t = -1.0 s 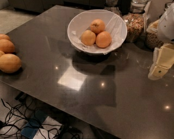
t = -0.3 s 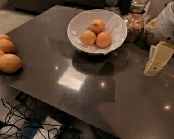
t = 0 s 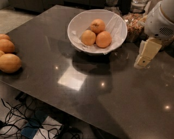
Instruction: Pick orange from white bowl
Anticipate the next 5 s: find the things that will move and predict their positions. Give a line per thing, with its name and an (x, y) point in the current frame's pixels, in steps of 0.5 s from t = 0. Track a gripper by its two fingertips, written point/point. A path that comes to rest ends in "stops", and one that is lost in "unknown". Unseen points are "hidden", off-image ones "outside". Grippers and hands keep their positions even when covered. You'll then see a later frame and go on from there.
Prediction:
robot gripper: (138, 67)/(139, 24) (129, 58)/(133, 17) (127, 53)/(130, 14) (123, 50)/(129, 11) (118, 45)/(126, 9) (114, 42)/(123, 8) (111, 44)/(121, 11) (106, 46)/(115, 15) (104, 47)/(113, 17) (102, 46)/(109, 21) (101, 46)/(108, 24)

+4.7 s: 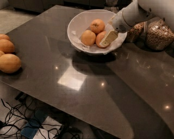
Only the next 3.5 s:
orange with dark stem mark: (98, 26) (98, 26) (98, 26) (97, 26) (97, 27) (97, 28) (99, 31) (101, 33)
robot gripper: (102, 45)/(108, 23) (101, 47)/(107, 25) (100, 48)/(106, 27) (99, 48)/(106, 28) (99, 48)/(105, 29) (98, 47)/(104, 30) (98, 47)/(102, 30) (97, 47)/(101, 30)

